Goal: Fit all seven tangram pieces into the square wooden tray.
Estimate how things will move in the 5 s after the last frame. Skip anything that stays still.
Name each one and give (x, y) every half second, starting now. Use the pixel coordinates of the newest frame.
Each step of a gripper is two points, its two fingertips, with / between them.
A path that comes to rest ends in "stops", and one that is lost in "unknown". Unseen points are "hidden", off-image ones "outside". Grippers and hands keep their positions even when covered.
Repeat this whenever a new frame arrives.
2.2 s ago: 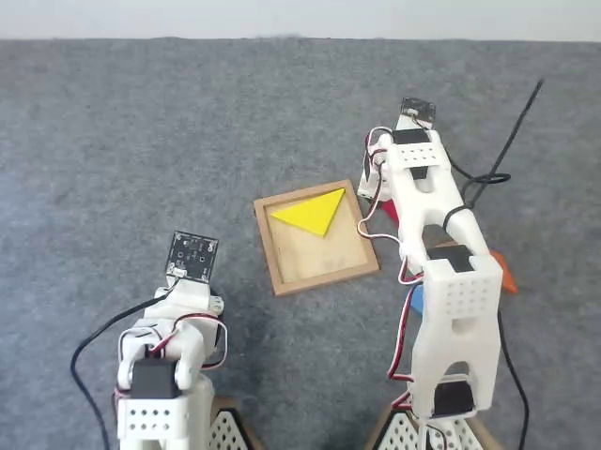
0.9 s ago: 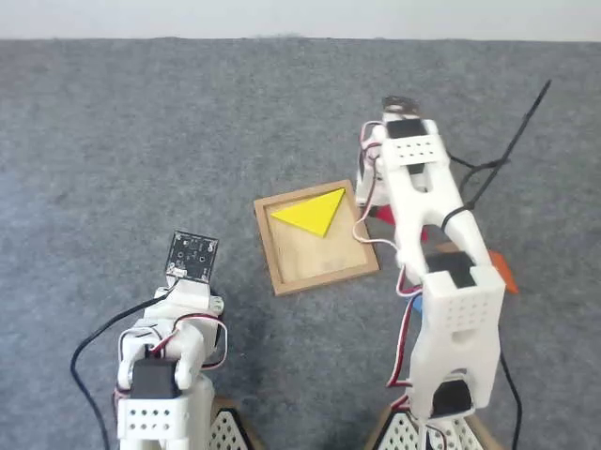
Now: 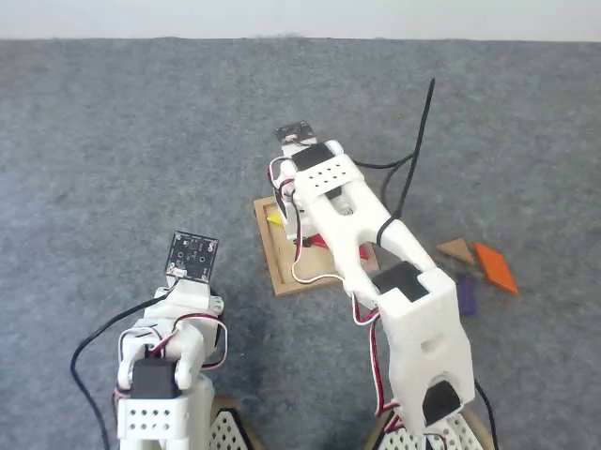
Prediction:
right gripper: (309, 241)/(347, 219) (312, 239)/(349, 219) (323, 218)/(359, 202) (338, 234)/(360, 223) (343, 247)/(356, 239) (343, 239)/(354, 232) (335, 236)/(347, 230) (326, 236)/(337, 229) (333, 241)/(344, 234) (340, 247)/(351, 239) (349, 237)/(361, 231)

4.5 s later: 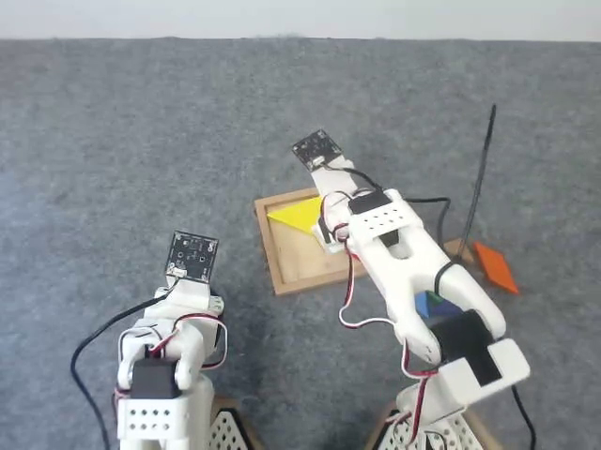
orange parallelogram: (496, 267) (496, 267) hidden hidden hidden hidden hidden hidden hidden hidden (333, 324)
right gripper: (340, 247)/(351, 239) (349, 237)/(361, 231) (394, 254)/(408, 250) (445, 276)/(464, 271) (469, 279)/(494, 268) (481, 280)/(507, 265) (472, 283)/(496, 267) (420, 308)/(438, 290) (367, 333)/(380, 313) (326, 350)/(335, 328) (329, 336)/(339, 313)

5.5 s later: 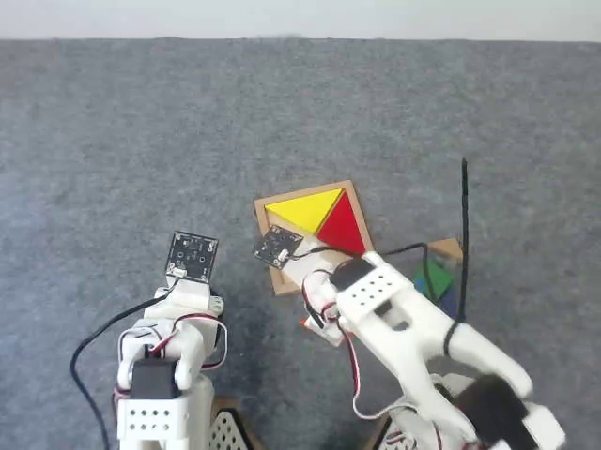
orange parallelogram: (332, 323) (332, 326) (332, 329) (332, 324) (332, 318) (333, 314) hidden hidden (328, 302) (334, 319) (351, 305)
right gripper: (328, 334)/(338, 311) (328, 337)/(337, 315) (329, 341)/(336, 318) (329, 336)/(337, 312) (329, 331)/(337, 307) (330, 326)/(338, 303) (327, 334)/(336, 311) (324, 343)/(333, 321) (323, 313)/(333, 291) (328, 329)/(340, 307) (342, 314)/(358, 296)

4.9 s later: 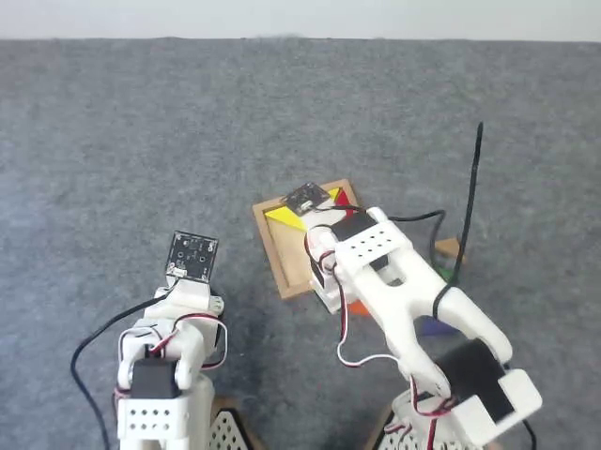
large red triangle: (345, 229) (345, 229) (345, 229) (345, 229) (345, 229) (345, 229) (345, 229) (343, 226) (342, 224) (342, 217) (342, 216)
large yellow triangle: (306, 212) (306, 212) (306, 212) (306, 212) (306, 212) (306, 212) (306, 212) (306, 209) (306, 206) (304, 200) (303, 199)
orange parallelogram: (353, 302) (344, 320) (344, 322) (344, 322) (342, 319) hidden hidden hidden (362, 304) (400, 284) (457, 222)
square wooden tray: (317, 239) (317, 239) (317, 239) (317, 239) (317, 239) (317, 239) (317, 239) (317, 236) (316, 232) (316, 226) (316, 225)
right gripper: (344, 310)/(360, 292) (334, 328)/(349, 309) (334, 330)/(349, 311) (334, 330)/(349, 311) (332, 328)/(347, 308) (316, 345)/(329, 323) (317, 349)/(329, 327) (333, 332)/(347, 312) (349, 315)/(365, 297) (389, 290)/(409, 276) (445, 223)/(469, 217)

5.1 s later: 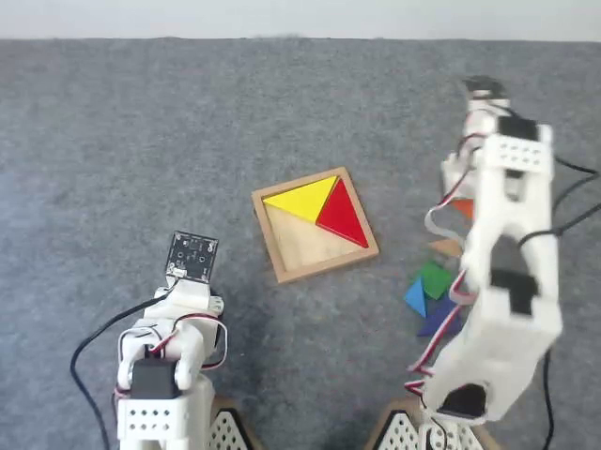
orange parallelogram: (470, 208) hidden (512, 281) (508, 275) (502, 265) (528, 276) hidden hidden hidden (410, 228) (315, 236)
right gripper: (457, 208)/(482, 203) (515, 233)/(539, 235) (515, 265)/(539, 268) (492, 271)/(519, 272) (479, 261)/(511, 262) (509, 267)/(536, 272) (516, 263)/(549, 276) (532, 261)/(554, 272) (477, 245)/(500, 246) (398, 231)/(421, 221) (304, 243)/(323, 227)

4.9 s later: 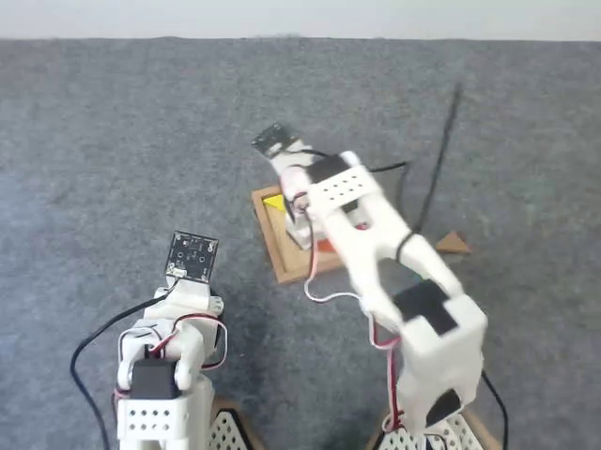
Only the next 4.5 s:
orange parallelogram: (322, 238) (286, 228) (285, 227) (285, 227) (285, 225) (285, 224) (282, 221) stops
right gripper: (311, 245)/(331, 230) (276, 235)/(295, 218) (275, 235)/(295, 218) (277, 236)/(297, 220) (292, 246)/(309, 232) (306, 256)/(321, 245) (300, 253)/(313, 243) (285, 243)/(298, 232) (326, 246)/(341, 236) (408, 260)/(426, 252)

